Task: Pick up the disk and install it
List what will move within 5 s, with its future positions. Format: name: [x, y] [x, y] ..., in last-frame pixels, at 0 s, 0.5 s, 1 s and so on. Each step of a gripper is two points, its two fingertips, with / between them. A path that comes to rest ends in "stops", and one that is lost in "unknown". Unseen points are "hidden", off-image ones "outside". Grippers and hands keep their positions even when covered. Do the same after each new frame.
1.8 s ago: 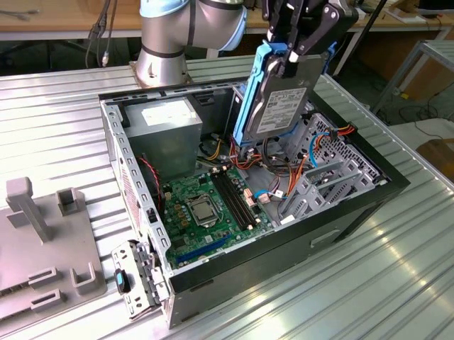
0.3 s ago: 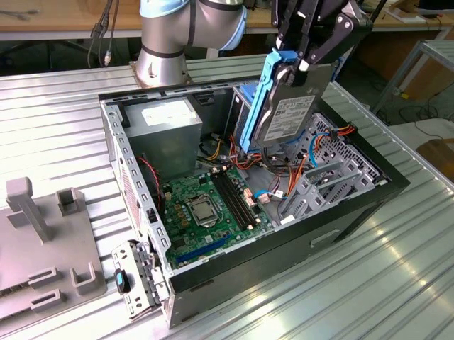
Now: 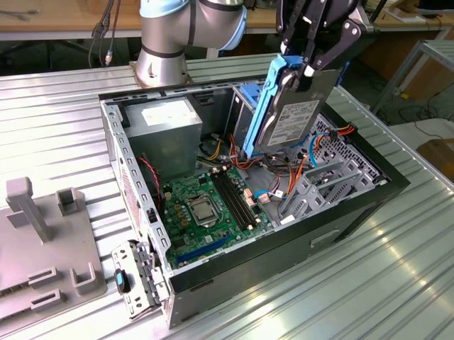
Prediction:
hard disk in blue caddy: [295, 106] [302, 108] [310, 109] [318, 110] [324, 113] [330, 117] [336, 120] [343, 122] [345, 122] [350, 121] [352, 121]
gripper: [290, 75]/[303, 88] [299, 77]/[311, 90] [307, 77]/[320, 89] [317, 78]/[330, 90] [322, 83]/[335, 95] [328, 88]/[342, 100] [337, 88]/[350, 101] [344, 90]/[357, 102] [346, 90]/[360, 102] [352, 89]/[367, 101] [355, 89]/[369, 101]

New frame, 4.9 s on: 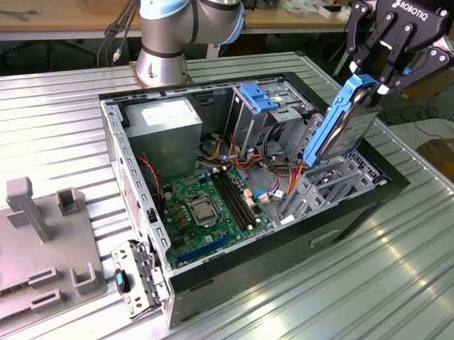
hard disk in blue caddy: [352, 121] [352, 122] [354, 123] [356, 125] [358, 129] [358, 133] [357, 135] [357, 138] [356, 140] stops
gripper: [355, 89]/[369, 101] [355, 89]/[369, 101] [357, 91]/[371, 103] [359, 94]/[373, 106] [361, 100]/[375, 112] [360, 103]/[374, 115] [360, 105]/[374, 118] [360, 108]/[374, 121] [359, 110]/[372, 123] [358, 112]/[371, 124] [357, 113]/[370, 125]

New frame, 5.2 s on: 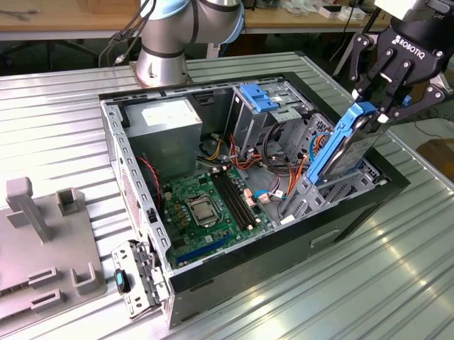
hard disk in blue caddy: [354, 143] [353, 144] [352, 146] [351, 147] [349, 149] [347, 151] [346, 153] [344, 155] [343, 157] [341, 158] [339, 160]
gripper: [357, 114]/[370, 126] [356, 115]/[369, 128] [355, 117]/[368, 129] [354, 119]/[367, 131] [352, 122]/[365, 134] [351, 124]/[363, 136] [349, 125]/[362, 137] [348, 128]/[360, 140] [346, 130]/[359, 142] [345, 132]/[357, 144] [344, 134]/[356, 146]

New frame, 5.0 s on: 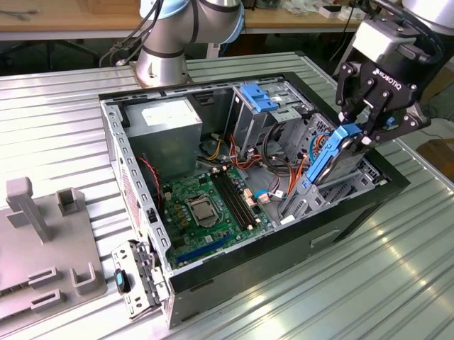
hard disk in blue caddy: [339, 160] [338, 161] [337, 163] [336, 164] [335, 165] [333, 167] [331, 169] [330, 171] [329, 172] [328, 174] [326, 176]
gripper: [344, 134]/[356, 146] [343, 135]/[355, 147] [342, 137]/[354, 149] [341, 139]/[352, 151] [339, 141]/[351, 153] [338, 143]/[349, 155] [336, 145]/[347, 157] [335, 147]/[346, 159] [334, 149]/[345, 161] [333, 150]/[344, 162] [332, 152]/[342, 164]

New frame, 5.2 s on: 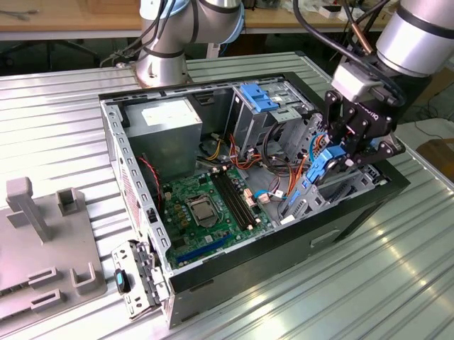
hard disk in blue caddy: [326, 176] [325, 178] [323, 179] [322, 181] [321, 182] [321, 182] [321, 182] [321, 182] [320, 183] [318, 186] [316, 189]
gripper: [331, 153]/[342, 165] [330, 155]/[340, 167] [329, 157]/[339, 169] [328, 159]/[338, 170] [327, 160]/[337, 172] [327, 160]/[337, 172] [327, 160]/[337, 172] [327, 160]/[337, 172] [326, 158]/[339, 173] [326, 158]/[339, 173] [329, 162]/[335, 169]

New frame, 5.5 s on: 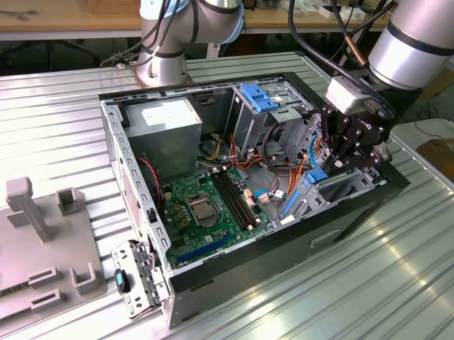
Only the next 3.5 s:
gripper: [332, 166]/[332, 166] [332, 166]/[332, 166] [332, 166]/[332, 166] [332, 166]/[332, 166] [337, 164]/[338, 164] [344, 159]/[345, 159] [345, 155]/[345, 155] [347, 151]/[347, 151]

